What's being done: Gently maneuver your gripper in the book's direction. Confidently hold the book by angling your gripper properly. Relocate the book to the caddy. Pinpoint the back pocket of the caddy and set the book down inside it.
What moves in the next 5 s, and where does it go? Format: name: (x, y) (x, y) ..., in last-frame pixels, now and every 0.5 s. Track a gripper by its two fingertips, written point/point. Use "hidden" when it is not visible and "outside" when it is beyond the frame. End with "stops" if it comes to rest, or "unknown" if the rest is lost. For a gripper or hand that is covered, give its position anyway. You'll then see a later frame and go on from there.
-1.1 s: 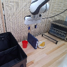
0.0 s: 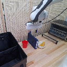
dark blue book: (33, 41) (33, 41) (33, 41) (33, 41) (32, 41) (32, 38) (34, 32) (34, 26) (31, 25) (28, 24) (24, 23)
gripper: (36, 32)/(31, 33) (35, 36)/(30, 37) (34, 37)/(30, 38) (34, 39)/(31, 39) (32, 39)/(31, 39) (32, 36)/(31, 36) (34, 29)/(32, 30) (34, 23)/(33, 23) (36, 19)/(34, 19) (32, 19)/(31, 19) (25, 22)/(24, 22)

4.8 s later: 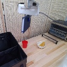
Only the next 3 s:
dark blue book: (26, 24) (20, 23) (15, 23) (11, 23) (6, 24) (4, 29) (2, 35)
gripper: (28, 21)/(27, 21) (22, 21)/(21, 21) (20, 16)/(19, 16) (16, 16)/(14, 15) (10, 19)/(9, 18) (3, 26)/(1, 25) (2, 32)/(1, 31)

